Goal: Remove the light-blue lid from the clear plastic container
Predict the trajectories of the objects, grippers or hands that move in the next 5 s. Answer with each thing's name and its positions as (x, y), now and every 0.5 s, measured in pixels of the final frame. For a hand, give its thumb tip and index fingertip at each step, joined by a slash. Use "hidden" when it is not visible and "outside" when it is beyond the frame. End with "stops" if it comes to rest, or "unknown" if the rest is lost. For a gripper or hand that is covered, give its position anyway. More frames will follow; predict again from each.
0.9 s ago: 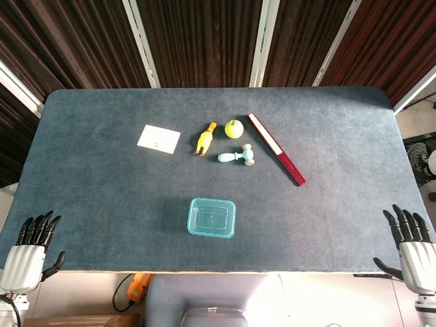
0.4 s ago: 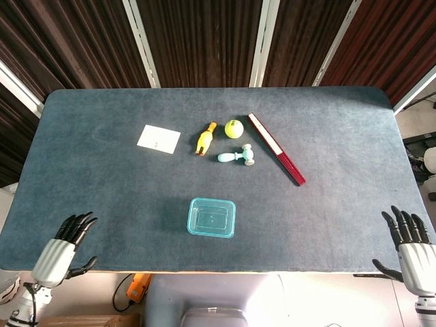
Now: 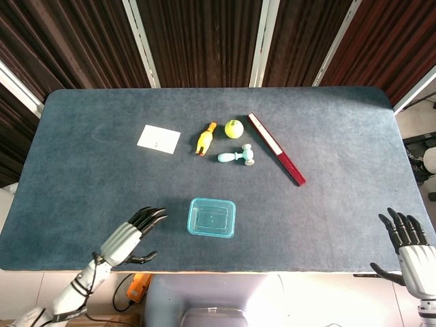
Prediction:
light-blue lid: (211, 217) (211, 217) (211, 217) (213, 217) (213, 217) (213, 225) stops
clear plastic container: (211, 218) (211, 218) (211, 218) (213, 217) (213, 218) (213, 225) stops
left robot hand: (156, 253)/(167, 216) (193, 240)/(206, 205) (199, 236)/(212, 201) (202, 234)/(216, 199) (203, 235)/(217, 200) (202, 243)/(217, 206) (203, 245)/(218, 207) (204, 244)/(218, 206) (204, 244)/(216, 206) stops
right robot hand: (371, 264)/(379, 215) (376, 264)/(388, 215) (379, 266)/(392, 216) (378, 266)/(390, 215) (369, 264)/(377, 214) (341, 254)/(338, 206) (294, 248)/(284, 215) (248, 249)/(236, 230) (237, 246)/(227, 232) (231, 247)/(224, 234) (230, 247)/(222, 233)

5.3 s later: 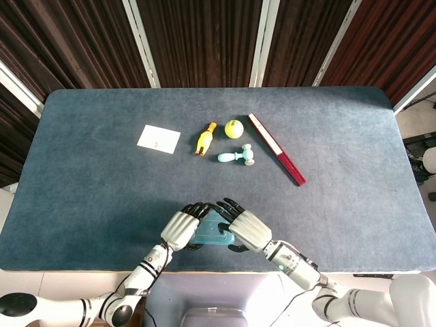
light-blue lid: (211, 225) (211, 225) (210, 224) (211, 225) (212, 228) (211, 227) (210, 225) (210, 223) (210, 219) (213, 208) (234, 195)
left robot hand: (203, 245)/(213, 207) (202, 244)/(213, 207) (201, 244)/(212, 206) (201, 246)/(213, 208) (201, 249)/(214, 211) (200, 248)/(213, 210) (200, 247)/(213, 208) (200, 245)/(212, 205) (200, 241)/(211, 204) (195, 234)/(204, 198) (170, 221)/(175, 184)
right robot hand: (229, 247)/(221, 232) (228, 244)/(221, 230) (228, 241)/(221, 225) (227, 235)/(221, 221) (224, 229)/(220, 220) (222, 231)/(219, 224) (222, 231)/(220, 224) (223, 229)/(222, 223) (223, 225)/(223, 221) (223, 222)/(224, 218) (244, 211)/(244, 207)

